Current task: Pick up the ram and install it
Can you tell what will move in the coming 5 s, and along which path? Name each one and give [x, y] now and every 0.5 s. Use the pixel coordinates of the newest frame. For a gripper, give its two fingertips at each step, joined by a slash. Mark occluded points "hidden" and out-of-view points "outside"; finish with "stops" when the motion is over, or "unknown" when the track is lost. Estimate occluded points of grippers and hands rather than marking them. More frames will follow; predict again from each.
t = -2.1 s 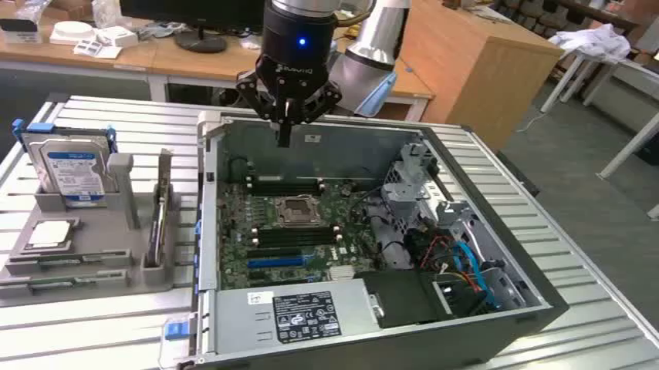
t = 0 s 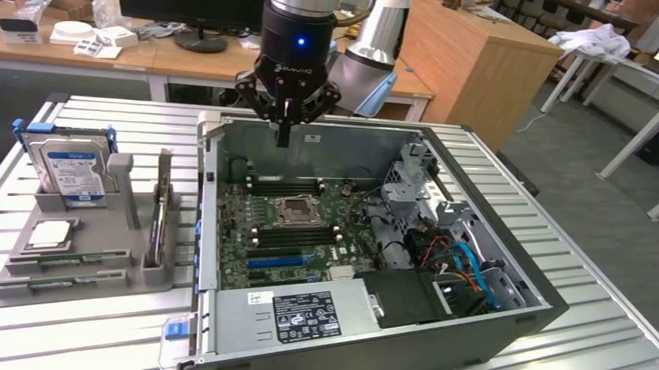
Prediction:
black two-finger gripper: [280, 146]/[286, 146] [273, 146]/[279, 146] [266, 145]/[272, 145] [259, 145]/[265, 145] [252, 145]/[258, 145] [246, 145]/[252, 145] [239, 145]/[246, 145] [230, 145]/[237, 145] [219, 145]/[226, 145] [208, 145]/[215, 145] [198, 145]/[206, 145]

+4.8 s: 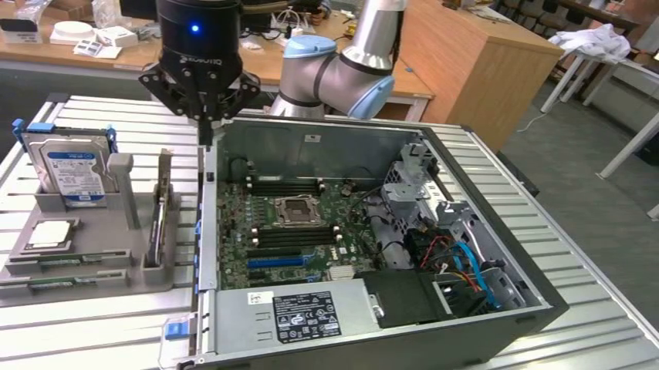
black two-finger gripper: [202, 145]/[209, 145] [193, 145]/[200, 145] [184, 145]/[192, 145] [175, 145]/[182, 145] [165, 145]/[172, 145] [156, 145]/[164, 145] [148, 145]/[155, 145] [140, 145]/[147, 145] [131, 145]/[140, 145] [123, 145]/[131, 145] [113, 146]/[121, 146]

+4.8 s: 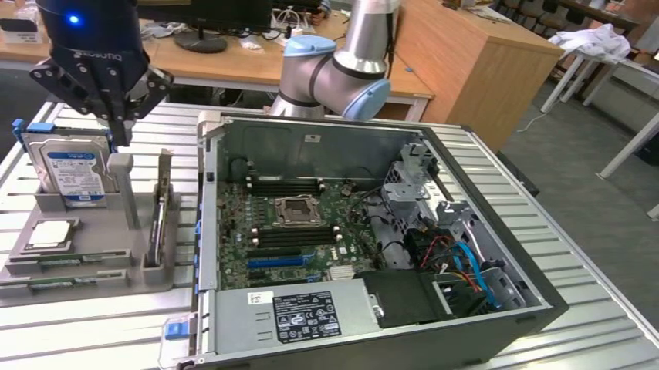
black two-finger gripper: [117, 146]/[126, 146] [107, 146]/[115, 146] [97, 146]/[105, 146] [87, 146]/[96, 146] [78, 146]/[86, 146] [68, 146]/[77, 146] [59, 147]/[67, 147] [56, 147]/[64, 147] [54, 149]/[62, 149] [53, 152]/[61, 152] [51, 154]/[59, 154]

